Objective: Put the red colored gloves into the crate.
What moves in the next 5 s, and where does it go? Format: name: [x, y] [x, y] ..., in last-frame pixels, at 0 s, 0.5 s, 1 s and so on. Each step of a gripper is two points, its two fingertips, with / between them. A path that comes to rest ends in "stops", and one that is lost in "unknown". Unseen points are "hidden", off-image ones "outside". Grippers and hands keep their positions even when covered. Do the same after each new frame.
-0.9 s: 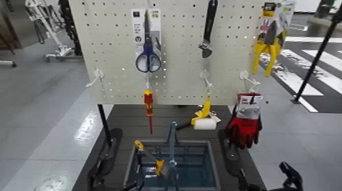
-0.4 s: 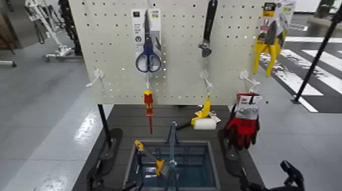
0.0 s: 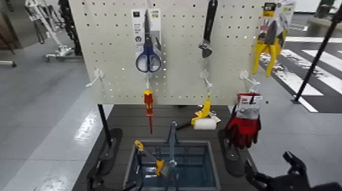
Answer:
red work gloves: [245, 121] [245, 121] [245, 121] [245, 121] [245, 121] [245, 121] [242, 120] [238, 119] [236, 117] [236, 115] [244, 104]
robot's left gripper: [103, 165]/[140, 170] [105, 165]/[141, 170] [107, 164]/[143, 170] stops
robot's right gripper: [248, 164]/[286, 156] [266, 140]/[296, 129] [268, 125]/[290, 113] [260, 121]/[277, 108] [253, 120]/[268, 107] [246, 118]/[260, 105] [240, 118]/[254, 104] [236, 113]/[244, 104] [238, 108]/[238, 107] [238, 108]/[238, 107] [246, 95]/[247, 95]

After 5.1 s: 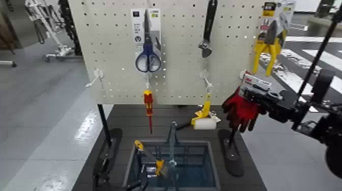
red work gloves: [246, 102] [238, 107] [214, 126] [200, 141] [197, 150] [193, 161] [190, 173] stops
robot's right gripper: [247, 94]/[247, 93] [239, 98]/[239, 97] [215, 115]/[216, 115] [202, 131]/[202, 131] [197, 141]/[198, 140] [196, 147]/[198, 145] [195, 158]/[203, 145] [199, 162]/[210, 142] [216, 163]/[236, 145] [232, 177]/[263, 162] [240, 181]/[276, 165]

